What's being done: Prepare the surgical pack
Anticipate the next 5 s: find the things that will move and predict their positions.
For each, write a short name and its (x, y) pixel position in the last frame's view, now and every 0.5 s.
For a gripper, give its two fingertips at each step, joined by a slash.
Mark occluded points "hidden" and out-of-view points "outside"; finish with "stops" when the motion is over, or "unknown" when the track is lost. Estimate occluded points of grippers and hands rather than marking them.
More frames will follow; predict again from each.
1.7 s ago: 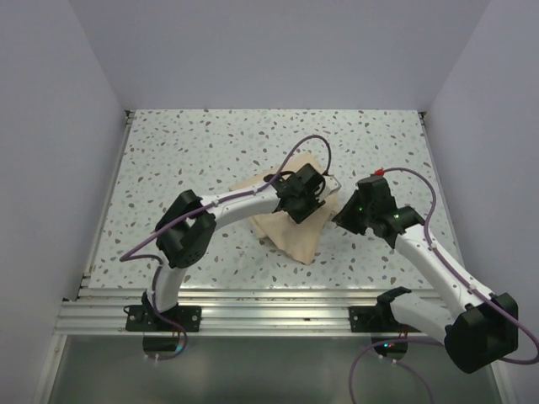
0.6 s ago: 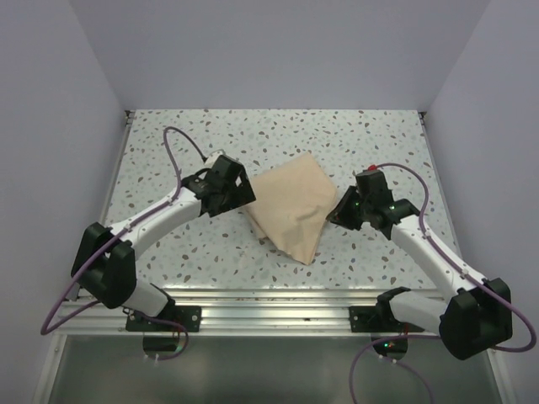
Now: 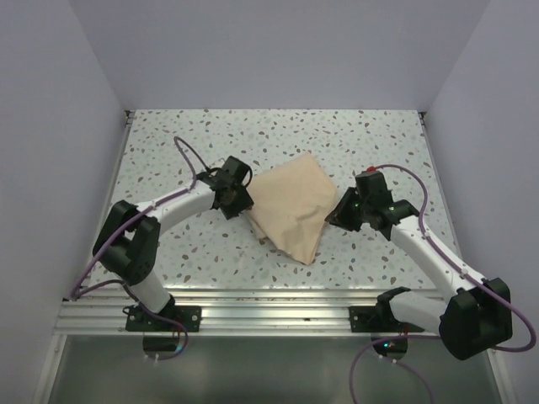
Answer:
beige cloth-wrapped pack: (293, 205) (293, 205) (293, 205) (294, 205) (295, 203) (296, 200) (296, 196) (298, 194) (299, 192) (299, 190) (294, 185)
robot's left gripper: (238, 213)/(249, 207) (248, 211)/(250, 209) (248, 210)/(250, 209) (250, 210)/(252, 209) (253, 209)/(254, 207) (257, 207)/(259, 205) (261, 206)/(262, 205) (264, 204)/(265, 203) (267, 202)/(268, 200) stops
robot's right gripper: (327, 218)/(330, 221) (327, 221)/(330, 223) (325, 225)/(327, 227) (310, 229)/(316, 232) (309, 241)/(312, 242) (309, 238)/(311, 239) (303, 228)/(305, 229) (311, 223)/(316, 227) (315, 226)/(315, 226) (302, 222)/(302, 222) (298, 207)/(298, 207)

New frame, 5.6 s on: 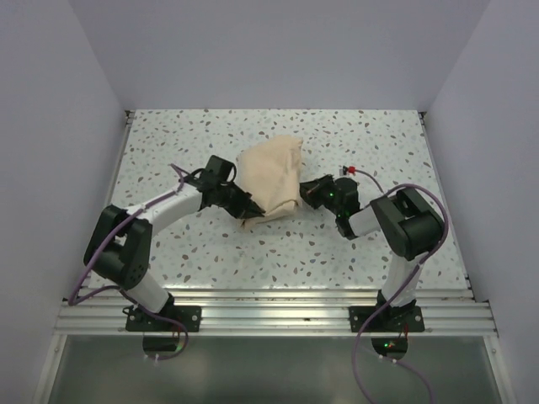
beige cloth-wrapped pack: (270, 178) (272, 187) (274, 195) (274, 197) (273, 197) (273, 197) (275, 198) (276, 198) (276, 199) (280, 199) (282, 199)
robot's left gripper: (264, 214)/(265, 213) (268, 226)/(269, 225) (261, 230)/(262, 230) (235, 225)/(247, 220) (259, 200)/(280, 202) (269, 209)/(289, 221) (271, 222)/(284, 232) (275, 228)/(282, 235) (276, 230)/(279, 233) (288, 221)/(291, 223) (293, 219)/(294, 220)
robot's right gripper: (292, 185)/(292, 185) (295, 194)/(295, 194) (312, 201)/(314, 203) (312, 191)/(323, 200) (313, 183)/(326, 194) (324, 190)/(337, 201) (326, 195)/(339, 206) (327, 197)/(340, 209) (328, 199)/(341, 210) (325, 211)/(331, 218) (317, 202)/(326, 211)

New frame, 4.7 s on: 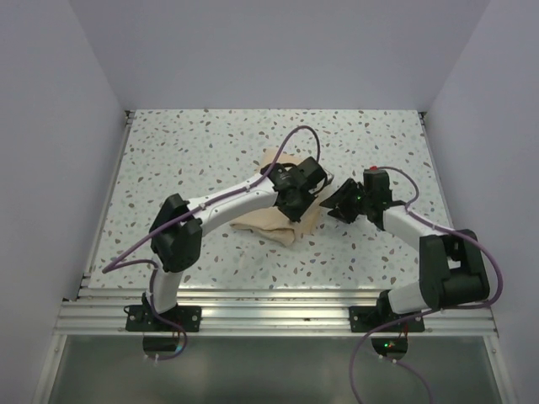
beige cloth-wrapped pack: (282, 199) (282, 199) (286, 202) (288, 204) (288, 204) (287, 204) (290, 207) (291, 205) (292, 198) (292, 192) (292, 191)
robot's left gripper: (293, 217)/(295, 219) (291, 223)/(294, 226) (292, 232)/(301, 240) (291, 234)/(297, 238) (291, 233)/(297, 238) (297, 223)/(297, 223) (288, 233)/(297, 241) (288, 234)/(295, 240) (290, 234)/(293, 237) (294, 211)/(298, 213) (294, 213)/(297, 215)
robot's right gripper: (321, 204)/(328, 212) (317, 203)/(326, 213) (326, 208)/(336, 218) (328, 207)/(338, 217) (329, 207)/(339, 216) (329, 208)/(339, 217) (330, 207)/(339, 216) (330, 207)/(339, 217) (330, 208)/(339, 217) (325, 216)/(333, 223) (323, 213)/(328, 218)

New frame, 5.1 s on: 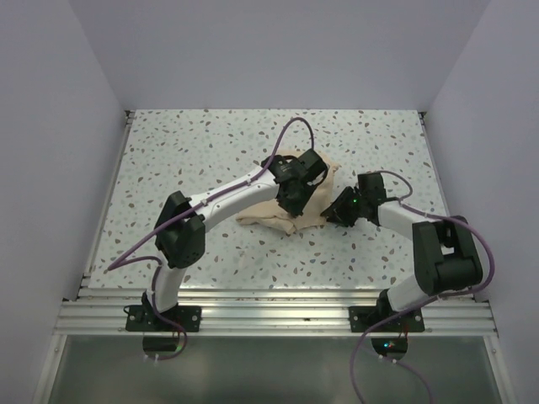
beige cloth-wrapped pack: (291, 191) (287, 191) (282, 190) (286, 196) (287, 203) (290, 207) (290, 207) (286, 205) stops
robot's left gripper: (294, 213)/(297, 215) (292, 215)/(296, 217) (293, 209)/(296, 211) (290, 224)/(293, 226) (292, 237)/(295, 239) (290, 237)/(306, 251) (302, 227)/(310, 232) (293, 254)/(297, 257) (295, 245)/(302, 251) (260, 203)/(289, 213) (201, 218)/(229, 220)
robot's right gripper: (322, 214)/(326, 218) (305, 207)/(306, 208) (298, 195)/(298, 195) (302, 202)/(302, 202) (336, 201)/(336, 201) (343, 196)/(346, 199) (334, 191)/(335, 192) (326, 195)/(326, 195) (327, 186)/(332, 190) (345, 180)/(365, 189) (367, 209)/(394, 219)

